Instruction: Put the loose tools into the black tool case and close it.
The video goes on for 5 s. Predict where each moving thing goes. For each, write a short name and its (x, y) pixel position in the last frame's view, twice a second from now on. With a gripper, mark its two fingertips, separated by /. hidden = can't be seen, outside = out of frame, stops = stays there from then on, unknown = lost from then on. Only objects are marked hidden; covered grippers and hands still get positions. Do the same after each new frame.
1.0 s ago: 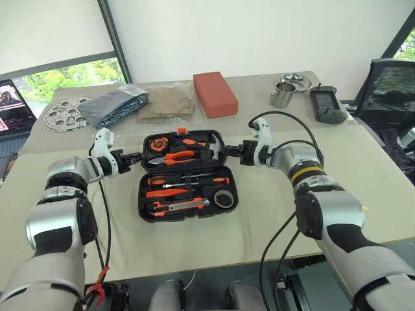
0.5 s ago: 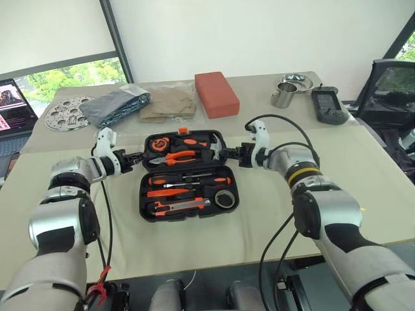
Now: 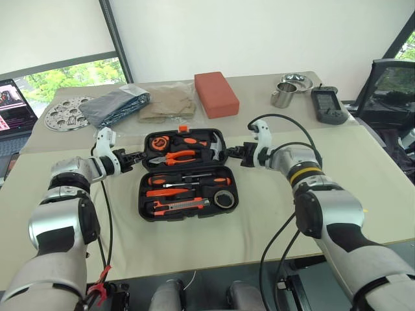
black tool case: (188, 175) (188, 175) (186, 164) (181, 156) (179, 161) (179, 176) (180, 186) (183, 183) (199, 169) (202, 167) (202, 167)
left gripper: (146, 154)/(145, 156) (144, 155)/(143, 157) (143, 147)/(143, 148) (140, 137)/(140, 139) (136, 142)/(136, 144) (122, 156)/(126, 166) (106, 167)/(116, 189) (132, 181)/(139, 197) (166, 197)/(167, 201) (181, 174)/(182, 176) (193, 155)/(194, 157)
right gripper: (226, 151)/(226, 153) (227, 151)/(227, 153) (228, 144)/(228, 146) (226, 142)/(226, 143) (228, 151)/(228, 153) (239, 162)/(236, 178) (252, 178)/(246, 202) (240, 203)/(237, 218) (241, 177)/(240, 182) (232, 179)/(227, 184) (223, 182)/(214, 189)

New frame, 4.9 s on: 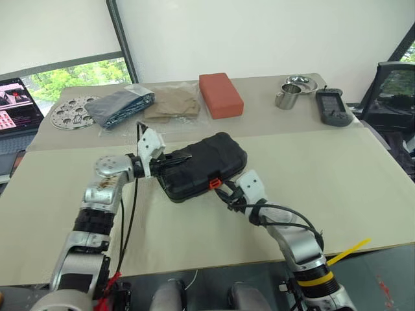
left gripper: (191, 155)/(192, 157) (200, 157)/(201, 159) (209, 160)/(210, 162) (211, 161)/(212, 163) (213, 163)/(213, 164) stops

